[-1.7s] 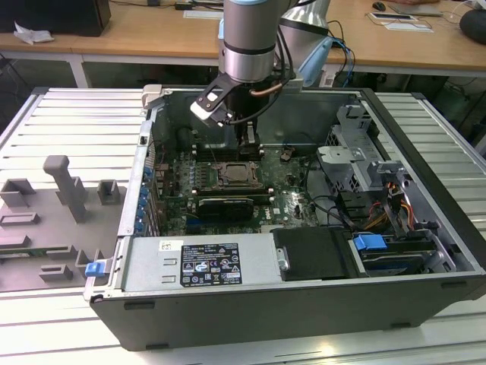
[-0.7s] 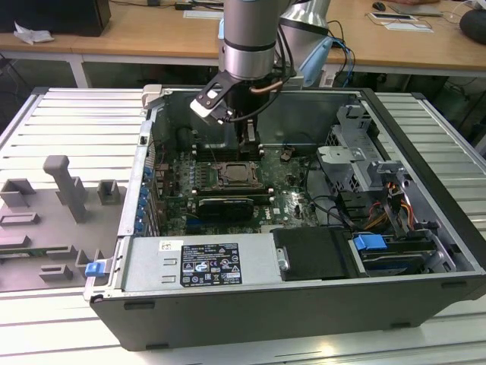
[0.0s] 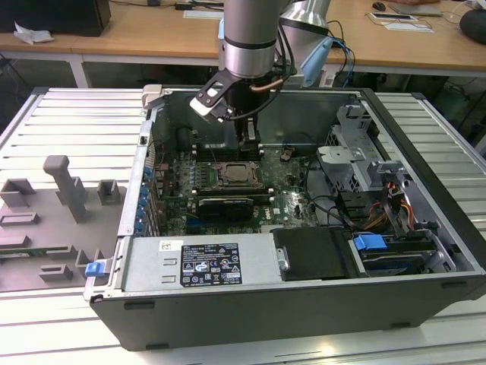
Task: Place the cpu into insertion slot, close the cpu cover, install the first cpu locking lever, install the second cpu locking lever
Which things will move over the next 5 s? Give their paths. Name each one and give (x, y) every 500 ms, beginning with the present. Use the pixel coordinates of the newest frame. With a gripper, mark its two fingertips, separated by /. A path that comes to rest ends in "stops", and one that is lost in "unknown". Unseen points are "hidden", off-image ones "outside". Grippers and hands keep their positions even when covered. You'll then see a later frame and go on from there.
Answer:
gripper: (245, 167)/(244, 167) (245, 166)/(245, 166) (245, 165)/(245, 165) (245, 163)/(245, 162) (245, 159)/(245, 158) stops

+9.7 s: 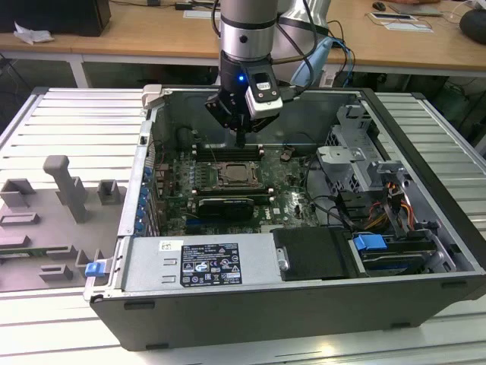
gripper: (241, 156)/(241, 156) (241, 156)/(241, 156) (241, 155)/(241, 155) (241, 155)/(240, 155) (239, 156)/(239, 156) (236, 156)/(236, 156) (234, 156)/(234, 156) (233, 156)/(232, 156) (231, 156)/(230, 156) (227, 156)/(226, 156) (223, 156)/(223, 156)

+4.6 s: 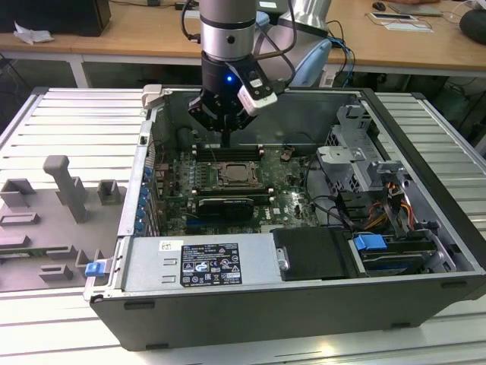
gripper: (226, 156)/(225, 156) (222, 156)/(222, 157) (220, 157)/(220, 157) (219, 157)/(218, 157) (217, 157)/(217, 157) (216, 157)/(215, 157) (214, 157)/(214, 157) (210, 157)/(210, 157) (207, 158)/(207, 158) (203, 158)/(203, 158) (202, 156)/(202, 156)

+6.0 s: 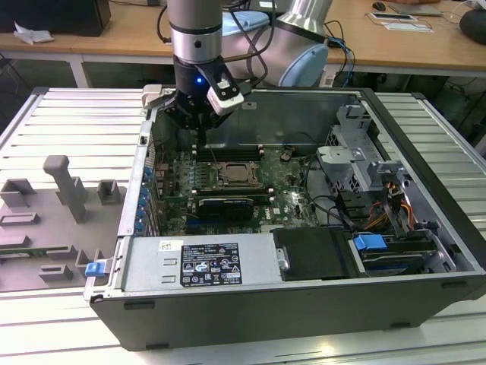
metal cpu locking lever: (212, 151) (214, 150) (216, 150) (219, 150) (221, 150) (230, 154) stops
gripper: (202, 153)/(201, 153) (202, 153)/(202, 153) (207, 153)/(207, 153) (211, 153)/(210, 153) (215, 153)/(215, 153) (220, 153)/(219, 153) (222, 153)/(222, 153) (222, 151)/(221, 151) (225, 153)/(224, 153) (227, 154)/(226, 154) (228, 157)/(228, 157)

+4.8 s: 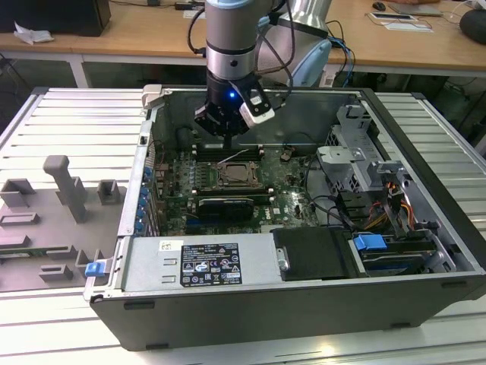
gripper: (227, 156)/(227, 156) (232, 159)/(232, 159) (238, 160)/(237, 160) (240, 161)/(240, 161) (243, 163)/(243, 163) (244, 165)/(243, 165) (244, 166)/(244, 166) (244, 168)/(244, 168) (244, 168)/(244, 168) (244, 167)/(244, 167) (245, 163)/(244, 163)

